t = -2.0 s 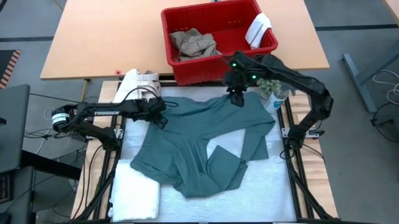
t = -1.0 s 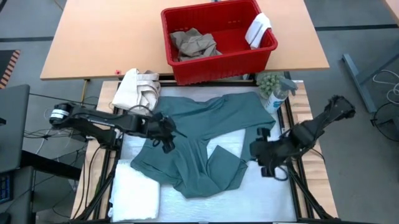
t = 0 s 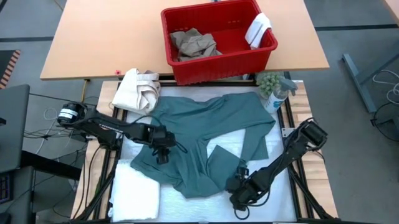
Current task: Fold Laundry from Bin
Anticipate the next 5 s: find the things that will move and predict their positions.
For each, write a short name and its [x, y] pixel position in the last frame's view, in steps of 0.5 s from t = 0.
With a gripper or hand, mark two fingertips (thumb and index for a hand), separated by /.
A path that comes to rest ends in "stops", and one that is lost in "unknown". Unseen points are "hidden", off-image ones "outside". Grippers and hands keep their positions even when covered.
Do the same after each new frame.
green pants: [201, 141] [201, 142] [204, 146] [207, 147] [208, 148] [208, 149] stops
robot's left gripper: [170, 146]/[170, 151] [165, 149]/[165, 154] [166, 148]/[166, 153] [166, 148]/[166, 153] [161, 151]/[160, 156] [153, 152]/[152, 157] [145, 161]/[142, 166] [144, 162]/[141, 169] [143, 165]/[140, 171] [142, 163]/[142, 163] [133, 170]/[133, 170]
robot's right gripper: [232, 194]/[233, 186] [240, 186]/[240, 186] [274, 190]/[274, 190] [306, 205]/[307, 205] [287, 191]/[289, 191] [293, 193]/[299, 189] [289, 190]/[295, 186] stops

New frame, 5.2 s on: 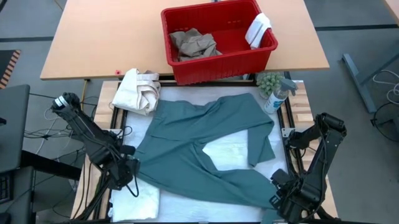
robot's left gripper: [130, 171]/[129, 173] [131, 178]/[129, 186] [162, 172]/[161, 179] [162, 174]/[161, 179] [162, 172]/[161, 178] [161, 170]/[160, 176] [157, 170]/[156, 175] [155, 169]/[154, 174] stops
robot's right gripper: [284, 192]/[290, 188] [267, 190]/[272, 183] [222, 154]/[227, 147] [209, 162]/[212, 155] [206, 166]/[210, 159] [213, 160]/[214, 159] [218, 153]/[219, 151] [225, 140]/[226, 136] [242, 181]/[242, 175] [269, 219]/[270, 205] [277, 213]/[278, 200]

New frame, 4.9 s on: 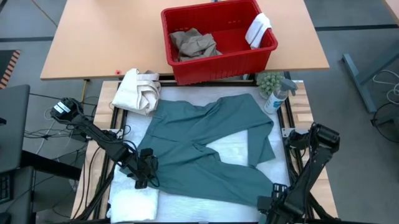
green pants: [204, 152] [204, 152] [204, 152] [202, 151] [197, 143] [196, 141] [199, 147] [202, 152] stops
robot's left gripper: [152, 171]/[152, 176] [152, 171]/[152, 176] [152, 171]/[152, 176] [152, 171]/[152, 176] [153, 171]/[152, 177] [153, 171]/[153, 176] [152, 173]/[151, 178] [152, 173]/[151, 178] [152, 174]/[150, 179] [155, 174]/[153, 179] [171, 165]/[169, 171]
robot's right gripper: [276, 217]/[277, 203] [276, 213]/[277, 200] [280, 208]/[281, 203] [274, 191]/[274, 191] [246, 137]/[246, 137] [247, 133]/[247, 133] [274, 193]/[274, 193] [297, 206]/[298, 202] [282, 212]/[284, 202] [234, 164]/[236, 157] [211, 156]/[213, 151]

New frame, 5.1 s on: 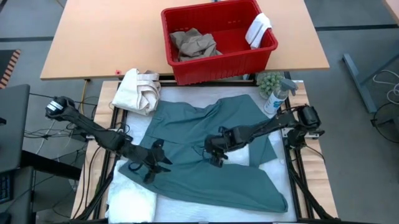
red plastic bin: [219, 40] [219, 40] [219, 40] [219, 40] [219, 40] [219, 40] [216, 38] [214, 36] stops
crumpled gray garment: [195, 45] [195, 45] [195, 45] [195, 45] [195, 45] [195, 45] [192, 42] [190, 40] stops
human hand: outside outside outside outside outside [223, 218]/[232, 207] [208, 211]/[216, 197] [200, 206]/[208, 190] [197, 202]/[205, 186] [194, 194]/[201, 176] [230, 197]/[240, 182]
robot's left gripper: [172, 165]/[171, 171] [176, 128]/[178, 133] [175, 97]/[179, 105] [177, 90]/[178, 97] [171, 93]/[171, 100] [166, 83]/[168, 90] [164, 79]/[167, 86] [167, 96]/[168, 102] [168, 101]/[171, 107] [170, 96]/[172, 103] [171, 97]/[173, 104]
robot's right gripper: [212, 150]/[213, 145] [215, 118]/[215, 112] [223, 110]/[223, 105] [222, 109]/[223, 104] [223, 107]/[223, 102] [206, 77]/[207, 72] [189, 75]/[189, 71] [189, 56]/[190, 52] [187, 64]/[187, 61] [179, 54]/[180, 50] [204, 31]/[205, 27]

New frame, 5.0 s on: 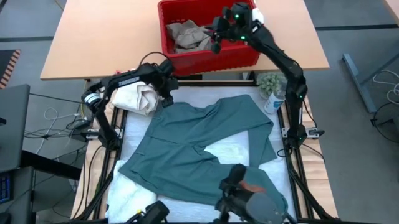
human hand: [230, 197]/[240, 182] [237, 208]/[248, 194] [243, 208]/[254, 195] [248, 208]/[259, 196] [249, 209]/[259, 196] [247, 210]/[258, 197] [250, 210]/[260, 197] [252, 212]/[263, 199] [253, 214]/[264, 202] [248, 221]/[260, 210] outside
robot's left gripper: [171, 97]/[173, 104] [168, 100]/[170, 105] [167, 105]/[168, 110] [163, 109]/[163, 109] [159, 106]/[159, 106] [155, 102]/[155, 102] [152, 100]/[153, 101] stops
robot's right gripper: [204, 31]/[205, 27] [212, 46]/[212, 42] [222, 67]/[221, 63] [230, 69]/[230, 66] [231, 88]/[231, 85] [231, 94]/[230, 86] [234, 96]/[234, 89] [241, 101]/[240, 94] [244, 98]/[244, 98] stops

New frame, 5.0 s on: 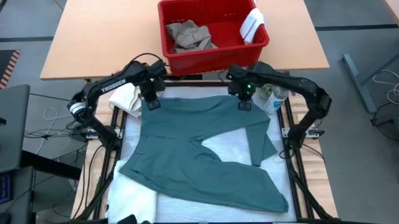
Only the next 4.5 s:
green pants: [201, 152] [201, 155] [200, 161] [202, 167] [203, 172] [202, 173] stops
robot's left gripper: [152, 100]/[152, 100] [152, 104]/[153, 105] [149, 118]/[149, 118] [146, 130]/[146, 131] [144, 137]/[145, 138] [139, 146]/[139, 146] [134, 156]/[135, 156] [133, 163]/[133, 165] [132, 169]/[133, 176] [159, 164]/[159, 172]
robot's right gripper: [242, 99]/[242, 99] [248, 114]/[248, 114] [250, 132]/[250, 132] [254, 149]/[254, 149] [256, 161]/[256, 161] [250, 179]/[250, 179] [247, 186]/[247, 186] [248, 190]/[248, 189] stops

